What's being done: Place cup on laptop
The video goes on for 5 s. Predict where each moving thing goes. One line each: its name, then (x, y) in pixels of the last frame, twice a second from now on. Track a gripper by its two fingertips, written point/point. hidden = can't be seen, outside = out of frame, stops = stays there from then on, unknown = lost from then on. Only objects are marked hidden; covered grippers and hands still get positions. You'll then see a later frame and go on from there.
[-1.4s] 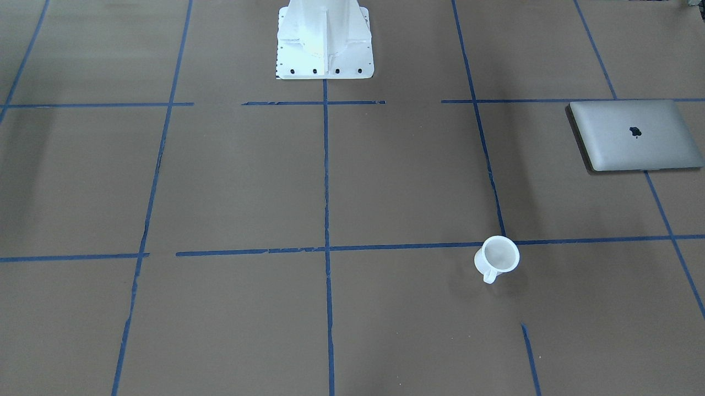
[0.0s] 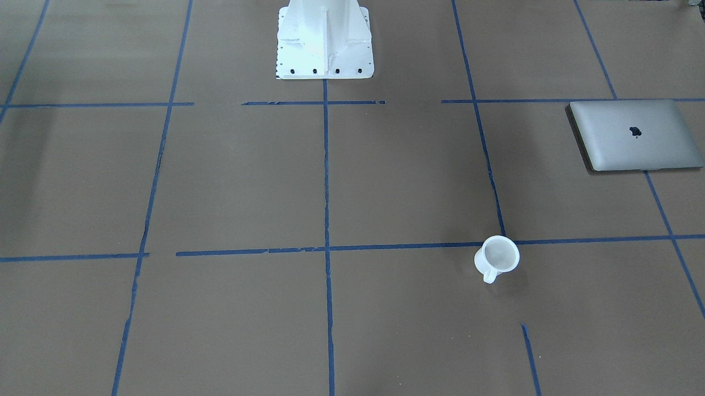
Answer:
white cup with handle: (497, 257) (497, 257) (497, 257) (497, 257) (497, 257) (497, 257) (497, 257) (497, 257) (528, 232) (576, 193) (623, 154)
robot's left gripper: outside/(685, 176) (612, 197)/(563, 190) (533, 224)/(487, 217) (523, 269)/(478, 262) (523, 286)/(480, 280) (514, 286)/(473, 279) (505, 282)/(466, 275) (495, 283)/(479, 280) (530, 295)/(522, 294) (592, 262)/(585, 261) (630, 186)/(623, 186)

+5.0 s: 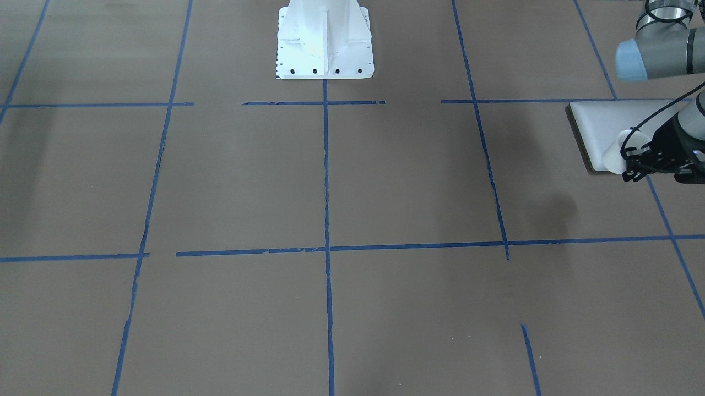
white cup with handle: (626, 152) (635, 138) (643, 127) stops
robot's left gripper: (631, 182)/(624, 182) (646, 152)/(640, 152) (652, 150)/(646, 150) (653, 148)/(647, 148) (657, 146)/(631, 144) outside/(674, 166) outside outside stops

